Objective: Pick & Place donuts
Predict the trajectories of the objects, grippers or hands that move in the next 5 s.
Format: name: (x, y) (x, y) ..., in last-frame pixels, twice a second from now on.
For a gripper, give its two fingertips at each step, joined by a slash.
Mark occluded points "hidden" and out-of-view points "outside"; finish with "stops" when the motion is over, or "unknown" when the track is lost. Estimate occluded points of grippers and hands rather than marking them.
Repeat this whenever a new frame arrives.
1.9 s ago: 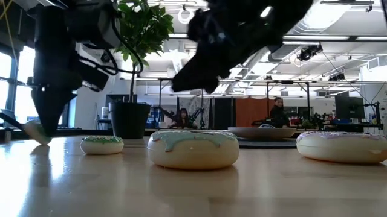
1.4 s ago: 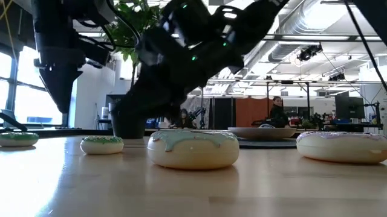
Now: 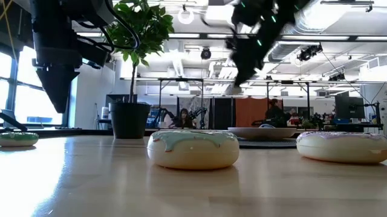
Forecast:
small green-iced donut: (18, 139) (18, 139) (18, 139) (17, 139) (17, 140) (40, 130) (146, 86) (216, 90) (244, 116) (245, 125) (249, 126)
small green sprinkled donut: (233, 89) (276, 124) (276, 127) hidden hidden hidden hidden hidden hidden hidden hidden
robot's left gripper: (62, 111)/(63, 112) (65, 111)/(66, 112) (68, 110)/(69, 112) (54, 112)/(54, 112) (18, 142)/(18, 144) (44, 136)/(44, 136) (151, 74)/(151, 74) (226, 81)/(226, 81) (246, 119)/(246, 119) (243, 121)/(248, 120) (239, 120)/(245, 118)
robot's right gripper: (234, 88)/(234, 88) (277, 121)/(277, 121) (276, 124)/(276, 123) (267, 120)/(271, 118) (257, 113)/(261, 114) (248, 108)/(252, 109) (269, 101)/(272, 103) (294, 98)/(297, 100) (323, 123)/(327, 122) (321, 126)/(325, 125) (274, 103)/(278, 104)

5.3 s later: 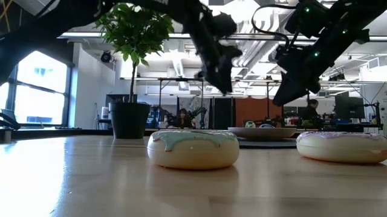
large pink-iced donut: (343, 148) (343, 148) (335, 144) (298, 128) (260, 111) (227, 99) (213, 108) (197, 123) (194, 126) stops
robot's left gripper: (225, 96)/(230, 94) (206, 70)/(209, 69) (175, 46)/(178, 45) (140, 48)/(142, 48) (137, 66)/(141, 65) (141, 65)/(144, 65) (144, 64)/(147, 63) stops
robot's right gripper: (274, 103)/(277, 105) (284, 100)/(283, 104) (313, 86)/(304, 93) (335, 138)/(325, 141) (312, 135)/(307, 137) (230, 83)/(230, 83) (215, 110)/(216, 110) (202, 121)/(203, 121) (199, 120)/(204, 120) (210, 102)/(211, 108) (204, 99)/(205, 110)

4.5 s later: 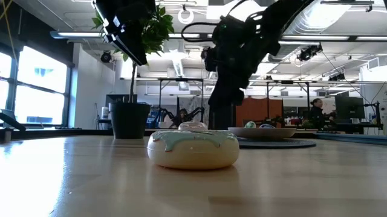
large mint-iced donut: (193, 150) (193, 150) (195, 148) (198, 130) (201, 102) (209, 122) (210, 125) stops
robot's left gripper: (144, 64)/(147, 64) (146, 63)/(149, 63) (130, 56)/(130, 53) (33, 32)/(22, 22) outside outside outside outside outside outside outside
robot's right gripper: (210, 102)/(211, 108) (204, 99)/(205, 110) (212, 130)/(213, 141) (208, 125)/(208, 127) (208, 91)/(208, 91) (218, 114)/(218, 114) (219, 117)/(219, 117) (221, 110)/(224, 112) (229, 81)/(232, 85) (229, 76)/(231, 80) (229, 76)/(231, 80)

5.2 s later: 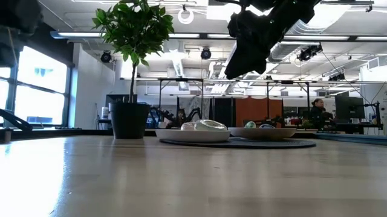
large white donut with blue stripes: hidden hidden (159, 115) (179, 113) (180, 121) (180, 122) (181, 124) stops
robot's left gripper: outside (59, 92)/(59, 92) (162, 97)/(162, 97) (179, 97)/(179, 97) (179, 106)/(179, 106) (178, 112)/(178, 112) (182, 109)/(183, 110) (181, 109)/(183, 110) (175, 82)/(177, 79) (128, 27)/(128, 22) (107, 33)/(105, 28)
robot's right gripper: (227, 74)/(228, 78) (224, 71)/(225, 75) (223, 69)/(224, 73) (223, 70)/(224, 74) (223, 70)/(225, 74) (223, 70)/(225, 74) (223, 69)/(224, 74) (223, 69)/(224, 74) (240, 45)/(241, 50) (284, 30)/(282, 36) (294, 36)/(290, 40)

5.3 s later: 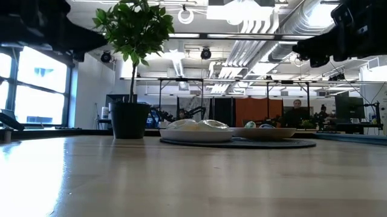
robot's left gripper: (109, 39)/(106, 35) (109, 43)/(107, 40) (104, 44)/(101, 40) (104, 47)/(101, 43) (103, 57)/(100, 53) stops
robot's right gripper: (297, 45)/(292, 48) (301, 42)/(295, 45) (307, 45)/(301, 49) (303, 56)/(298, 59) stops

